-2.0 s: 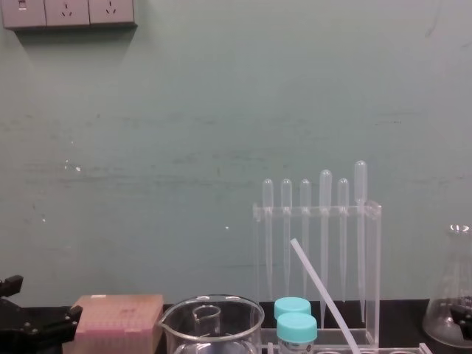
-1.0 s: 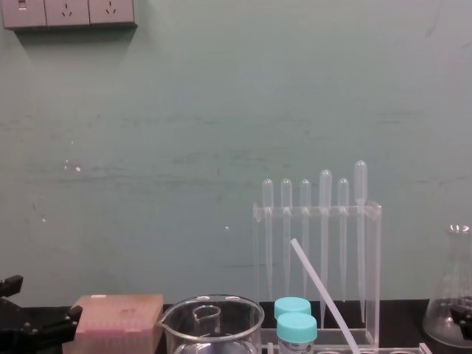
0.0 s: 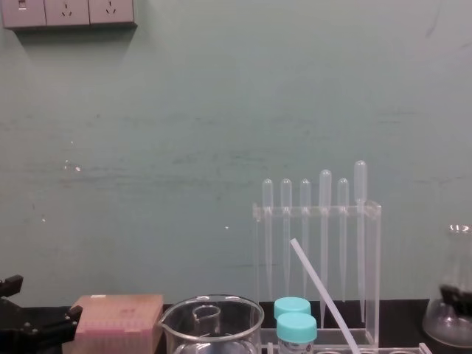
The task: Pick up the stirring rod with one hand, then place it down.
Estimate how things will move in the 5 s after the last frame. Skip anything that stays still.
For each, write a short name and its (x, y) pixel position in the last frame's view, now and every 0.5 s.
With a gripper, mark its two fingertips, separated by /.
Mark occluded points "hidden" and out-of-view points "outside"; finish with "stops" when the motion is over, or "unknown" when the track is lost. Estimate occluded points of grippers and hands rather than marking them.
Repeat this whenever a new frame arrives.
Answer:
white plastic stirring rod: (345, 330) (345, 330) (345, 330) (345, 330) (345, 330) (345, 330) (348, 323) (357, 289) (383, 202) (403, 119) (411, 122)
right black gripper: (442, 294)/(471, 268) (355, 278)/(391, 255) (294, 285)/(330, 261) (277, 288)/(312, 266) (280, 286)/(310, 267) (289, 281)/(303, 271) (298, 270)/(304, 266) (318, 227)/(324, 223) (359, 137)/(366, 134) (384, 55)/(392, 52) (391, 59)/(399, 57)

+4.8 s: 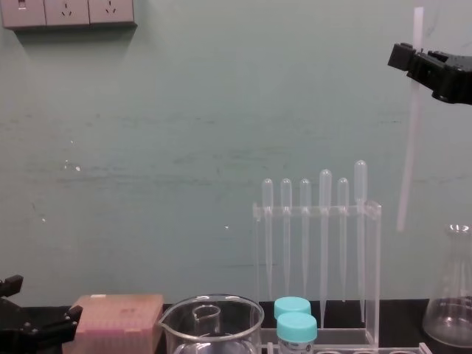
white plastic stirring rod: (412, 119) (410, 125) (408, 131) (408, 136) (407, 139) (404, 144) (394, 192) (381, 237) (372, 264) (363, 277) (358, 301)
right black gripper: (392, 56)/(400, 54) (389, 63)/(397, 61) (387, 70)/(394, 68) (385, 75)/(393, 73) (384, 77)/(392, 74) (382, 83)/(389, 80) (370, 128)/(377, 125) (355, 170)/(362, 167) (345, 196)/(352, 193) (338, 210)/(344, 206) (330, 235)/(336, 230)

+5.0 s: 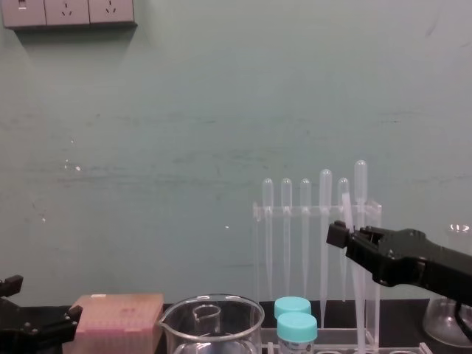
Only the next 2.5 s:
white plastic stirring rod: (358, 301) (354, 311) (349, 321) (347, 328) stops
right black gripper: (330, 235)/(336, 230) (326, 245)/(338, 237) (322, 255)/(339, 245) (315, 262)/(343, 246) (380, 276)/(426, 256) (440, 311)/(467, 287)

